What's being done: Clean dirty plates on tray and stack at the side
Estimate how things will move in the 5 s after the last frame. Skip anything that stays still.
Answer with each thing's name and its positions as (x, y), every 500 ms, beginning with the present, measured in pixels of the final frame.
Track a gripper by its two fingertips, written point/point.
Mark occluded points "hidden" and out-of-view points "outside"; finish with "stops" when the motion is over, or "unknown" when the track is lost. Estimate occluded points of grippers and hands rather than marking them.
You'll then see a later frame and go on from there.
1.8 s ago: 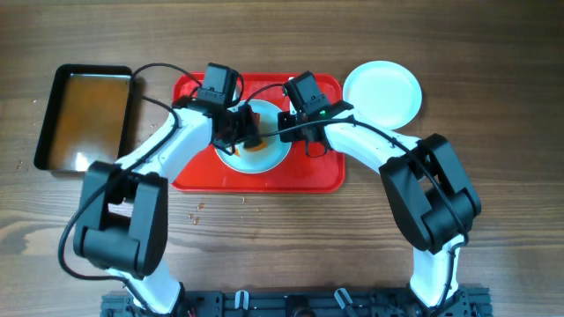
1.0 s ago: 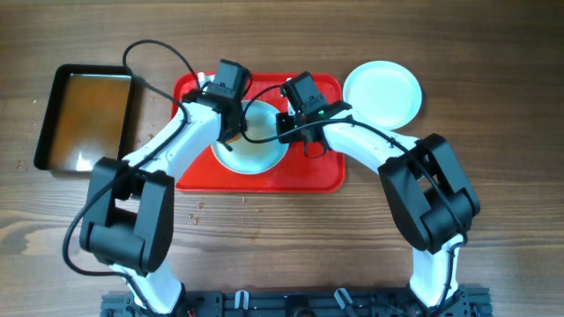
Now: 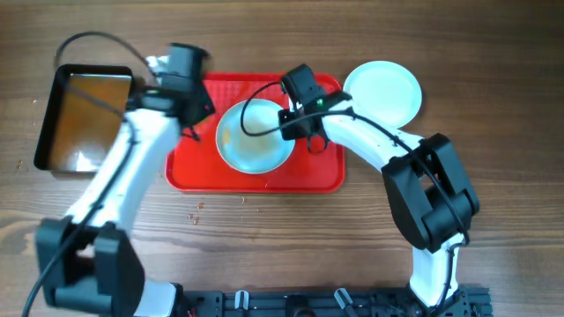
light blue plate: (255, 137) (292, 114) (289, 114) (292, 107) (285, 81) (280, 95) (344, 81) (382, 94) stops
orange and green sponge: hidden (221, 139) (223, 141) (224, 142) (224, 141) (224, 140) (224, 139) (225, 130) (103, 107) (95, 128) (91, 137)
robot's left gripper: (191, 106)/(191, 106) (217, 135)/(218, 135) (222, 136)/(222, 136) (222, 136)/(222, 136) (222, 135)/(223, 135) (223, 133)/(223, 133) (223, 133)/(223, 133) (223, 126)/(223, 126) (108, 97)/(109, 97) (83, 132)/(91, 117) (78, 135)/(95, 94)
robot's right gripper: (292, 124)/(293, 124) (305, 36)/(306, 36) (325, 65)/(351, 61) (320, 112)/(321, 112) (301, 69)/(301, 69) (309, 41)/(309, 41) (385, 68)/(385, 68) (393, 74)/(408, 81) (283, 110)/(319, 104) (281, 129)/(317, 125) (319, 145)/(364, 135)

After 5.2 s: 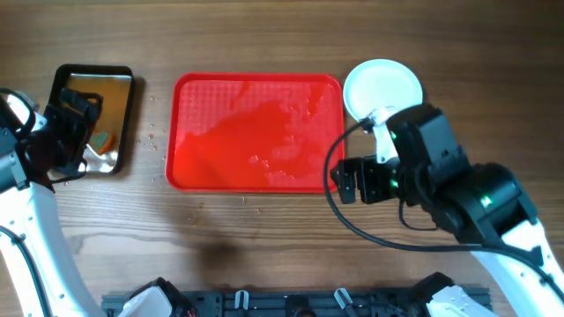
robot's left gripper: (83, 140)/(100, 99) (83, 140)/(100, 99) (83, 140)/(101, 99) (83, 140)/(101, 99) (83, 140)/(101, 99) (83, 140)/(101, 99) (112, 150)/(143, 119) (166, 177)/(204, 172) (152, 171)/(194, 167) (145, 168)/(192, 167) (144, 167)/(193, 168)
robot's right gripper: (332, 173)/(378, 162) (334, 163)/(381, 165) (377, 163)/(415, 164) (387, 165)/(425, 159) (405, 161)/(455, 158) stops

